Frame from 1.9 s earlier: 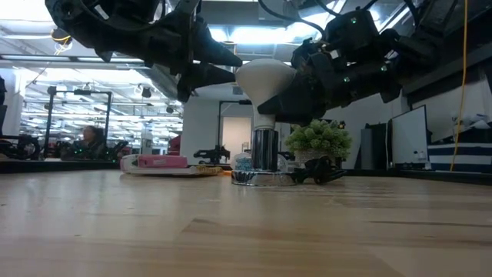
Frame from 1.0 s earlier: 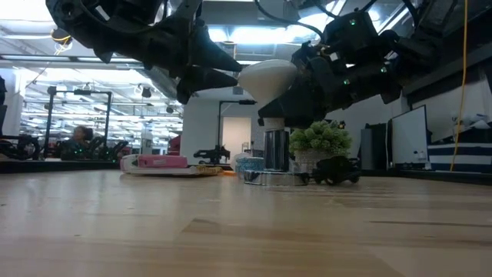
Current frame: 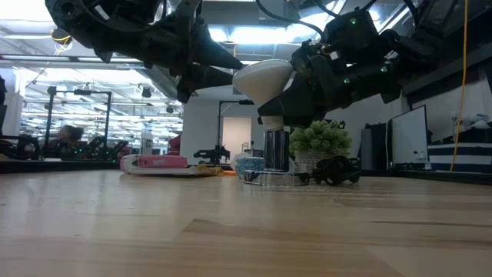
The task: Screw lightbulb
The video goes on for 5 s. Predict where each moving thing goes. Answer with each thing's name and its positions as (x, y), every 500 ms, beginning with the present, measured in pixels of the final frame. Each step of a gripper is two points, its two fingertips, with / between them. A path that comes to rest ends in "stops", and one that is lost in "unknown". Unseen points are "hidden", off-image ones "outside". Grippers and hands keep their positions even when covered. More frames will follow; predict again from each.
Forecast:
white light bulb: (266, 95) (266, 93) (268, 78) (281, 67) (292, 65) (291, 69) (288, 79) (281, 88) (276, 95) stops
robot's left gripper: (237, 80)/(241, 68) (237, 80)/(241, 67) (239, 69)/(242, 57) (226, 47)/(229, 35) (214, 67)/(216, 56) (209, 76)/(212, 66) (226, 72)/(229, 61) (232, 72)/(235, 60) (248, 44)/(251, 31) (282, 67)/(287, 56) (280, 72)/(286, 62)
robot's right gripper: (259, 111)/(259, 120) (259, 113)/(260, 119) (259, 98)/(259, 105) (275, 81)/(274, 89) (297, 84)/(296, 93) (279, 76)/(280, 85) (269, 95)/(271, 105) (268, 111)/(269, 120) (264, 117)/(266, 124) (264, 118)/(266, 125) (265, 123)/(267, 132)

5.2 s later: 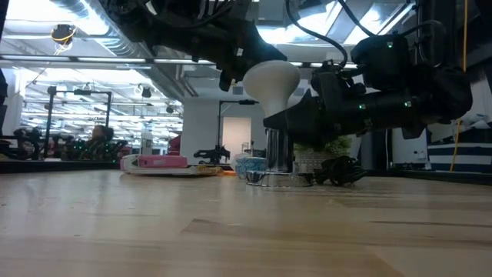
robot's left gripper: (280, 73)/(286, 62) (280, 73)/(285, 63) (280, 74)/(285, 63) (280, 74)/(285, 64) (280, 74)/(285, 64) (281, 73)/(286, 63) (281, 73)/(286, 63) (282, 69)/(287, 59) (278, 43)/(283, 32) (240, 45)/(242, 32) (241, 79)/(244, 68)
robot's right gripper: (265, 123)/(267, 132) (265, 120)/(266, 130) (274, 123)/(275, 133) (292, 110)/(291, 121) (312, 66)/(313, 80) (286, 64)/(290, 74) (287, 69)/(288, 71) (287, 67)/(287, 67) (287, 69)/(287, 69) (294, 67)/(294, 68) (294, 72)/(294, 73)

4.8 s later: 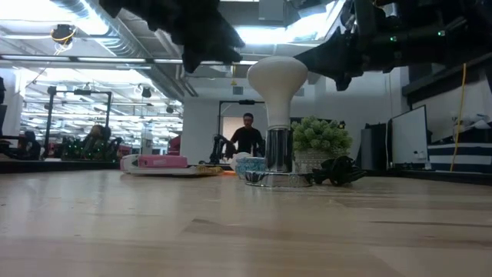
robot's left gripper: (240, 61)/(242, 48) (242, 94)/(247, 85) (247, 89)/(251, 80) (248, 88)/(252, 80) (249, 85)/(253, 78) (250, 83)/(254, 77) (247, 86)/(252, 79) (237, 98)/(241, 91) (248, 79)/(251, 69) (255, 51)/(257, 37) (249, 67)/(253, 57)

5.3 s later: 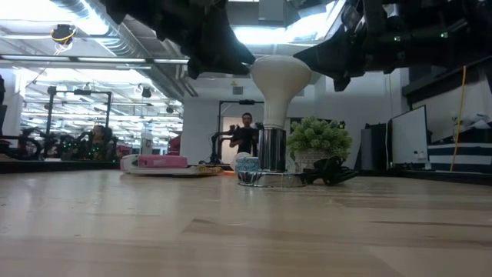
robot's left gripper: (247, 72)/(252, 63) (259, 49)/(263, 38) (262, 62)/(267, 52) (256, 71)/(261, 62) (256, 71)/(262, 62) (260, 65)/(262, 61) (261, 63)/(261, 62) (261, 63)/(261, 63) (262, 62)/(262, 61) (267, 49)/(267, 49) (261, 31)/(261, 31)

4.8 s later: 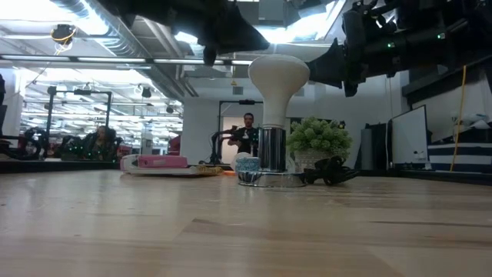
white light bulb: (278, 92) (277, 92) (276, 92) (273, 92) (270, 92) (268, 92) (264, 92) (261, 93) stops
chrome lamp base: (271, 162) (271, 162) (271, 162) (271, 162) (268, 161) (259, 161) stops
bundled black power cord: (331, 171) (330, 171) (330, 171) (330, 171) (328, 171) (318, 170) stops
robot's left gripper: (267, 45)/(267, 44) (249, 34)/(249, 34) (252, 64)/(252, 64) (248, 72)/(249, 72) (242, 82)/(242, 82) (243, 83)/(243, 82) (236, 89)/(236, 89) (224, 97)/(224, 97) (222, 72)/(222, 72) (171, 63)/(171, 63) (150, 89)/(150, 89)
robot's right gripper: (296, 73)/(297, 73) (296, 73)/(297, 73) (296, 73)/(296, 74) (296, 74)/(296, 75) (297, 67)/(297, 68) (297, 66)/(296, 67) (296, 66)/(296, 67) (295, 67)/(295, 68) (293, 71)/(294, 71) (287, 57)/(287, 58) (291, 52)/(290, 53)

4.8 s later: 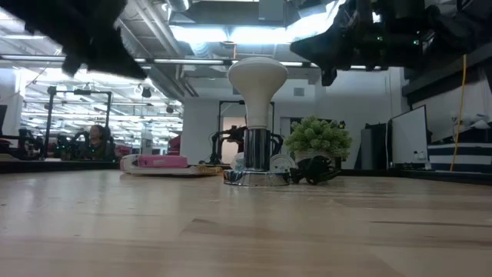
robot's left gripper: (147, 75)/(147, 74) (170, 55)/(170, 55) (175, 63)/(175, 63) (213, 52)/(213, 52) (223, 65)/(223, 65) (227, 66)/(227, 66) (227, 64)/(227, 64) (229, 60)/(229, 60) (230, 64)/(230, 64) (230, 67)/(230, 67) (228, 75)/(228, 75)
robot's right gripper: (292, 46)/(292, 47) (291, 63)/(291, 64) (291, 66)/(291, 66) (287, 77)/(287, 78) (287, 77)/(287, 78) (288, 75)/(288, 76) (287, 65)/(287, 66) (283, 72)/(283, 72) (283, 68)/(283, 69) (284, 71)/(283, 71) (286, 63)/(286, 64)

